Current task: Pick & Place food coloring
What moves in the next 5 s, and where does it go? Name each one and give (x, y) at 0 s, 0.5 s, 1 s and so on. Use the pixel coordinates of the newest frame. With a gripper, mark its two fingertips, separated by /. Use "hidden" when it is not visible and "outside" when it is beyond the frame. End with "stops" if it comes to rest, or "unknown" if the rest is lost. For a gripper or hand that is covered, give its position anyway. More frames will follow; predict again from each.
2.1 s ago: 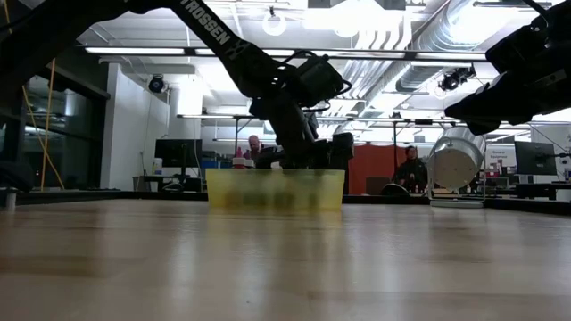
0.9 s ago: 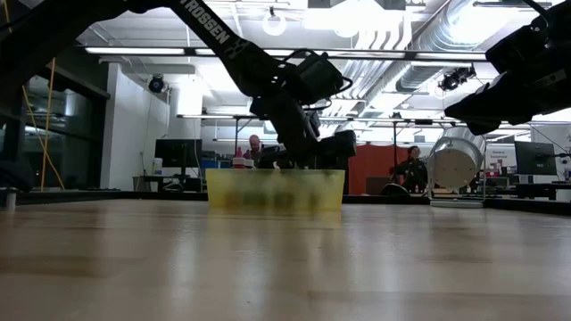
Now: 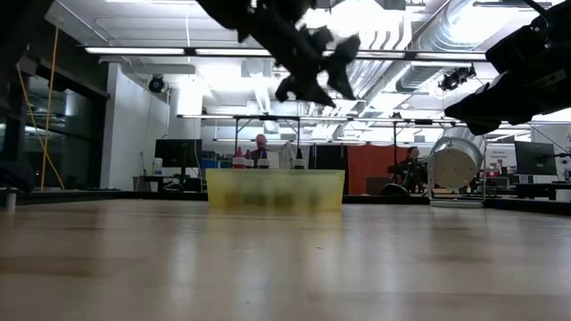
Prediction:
robot's left gripper: (336, 109)/(353, 103) (347, 69)/(354, 53) (281, 46)/(278, 26) (214, 52)/(207, 30) (183, 43)/(172, 21) (174, 68)/(164, 50) (152, 86)/(139, 68) (152, 89)/(139, 77) (153, 108)/(141, 100) (154, 104)/(141, 95) (153, 103)/(141, 95)

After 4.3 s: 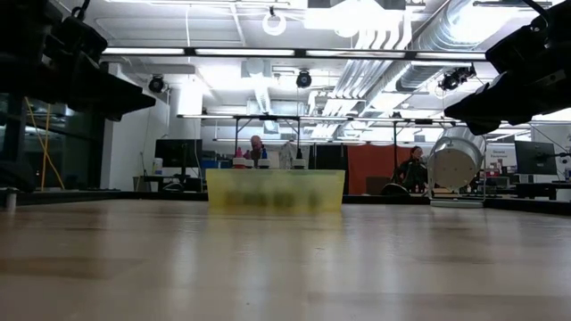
robot's right gripper: (447, 114)/(447, 114) (447, 114)/(447, 114) (447, 114)/(447, 114) (447, 110)/(447, 110) (461, 73)/(461, 73) outside outside outside outside outside outside

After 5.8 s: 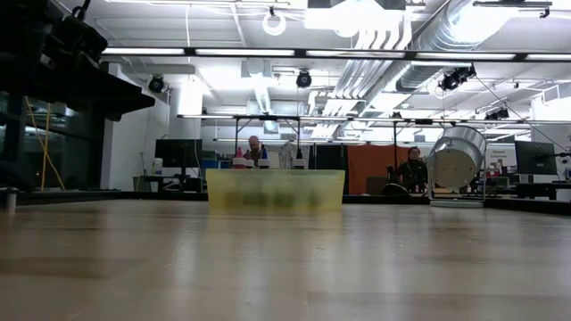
red food coloring bottle: hidden hidden hidden hidden hidden (434, 44) (354, 38) (314, 55) (326, 127) (329, 157) (328, 186)
robot's right gripper: outside outside outside outside outside (485, 27)/(487, 37) (363, 38)/(364, 44) (323, 57)/(324, 59) (335, 124)/(335, 125) (340, 160)/(339, 160) (339, 175)/(338, 174)

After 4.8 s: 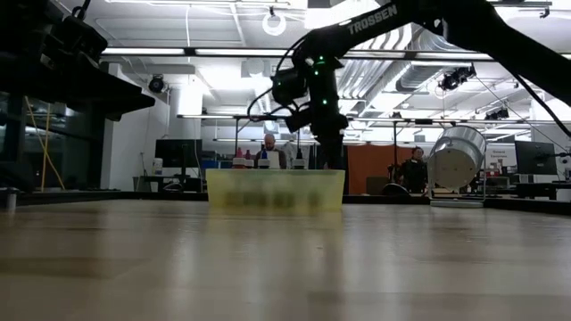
red food coloring bottle: (331, 176) (325, 193) (322, 198) stops
robot's right gripper: (339, 168)/(338, 167) (341, 184)/(340, 184) (337, 186)/(336, 186) (339, 184)/(338, 183) (324, 141)/(327, 143) (334, 98)/(334, 98) (375, 70)/(375, 70) (436, 47)/(436, 47) (461, 38)/(461, 38) (457, 73)/(457, 73) (452, 80)/(452, 80)

